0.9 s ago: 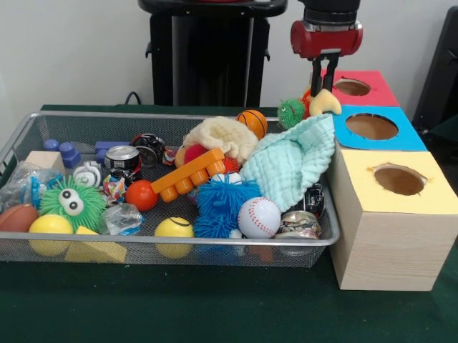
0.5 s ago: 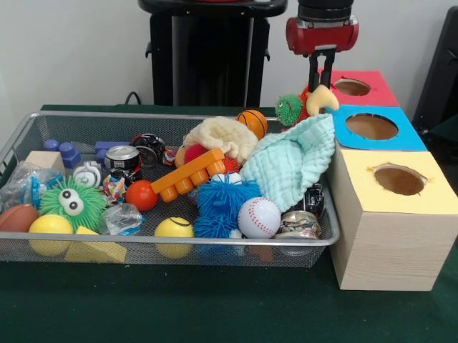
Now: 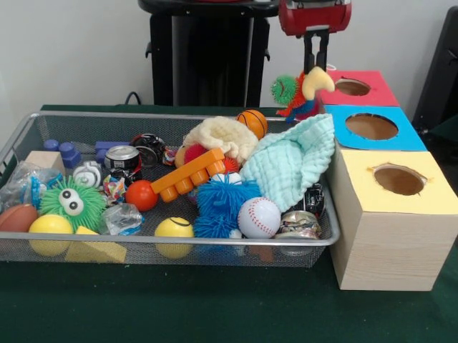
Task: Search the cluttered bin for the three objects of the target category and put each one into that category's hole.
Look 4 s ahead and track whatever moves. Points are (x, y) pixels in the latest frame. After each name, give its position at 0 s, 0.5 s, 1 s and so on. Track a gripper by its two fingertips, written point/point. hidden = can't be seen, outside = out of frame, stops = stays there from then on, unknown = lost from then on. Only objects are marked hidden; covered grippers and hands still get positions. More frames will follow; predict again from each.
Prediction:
pale yellow plush toy: (317, 83) (338, 82) (352, 88) (353, 95) hidden hidden hidden hidden hidden
multicolored spiky caterpillar toy: (296, 99) (307, 94) (317, 88) (320, 86) (319, 88) (318, 89) (308, 95) (281, 132) (278, 136)
gripper: (311, 77)/(311, 77) (326, 71)/(326, 71) (349, 79)/(349, 79) (349, 95)/(349, 95) (343, 98)/(343, 98) (353, 98)/(339, 102) (353, 95)/(339, 99) (349, 71)/(332, 74) (340, 66)/(318, 68)

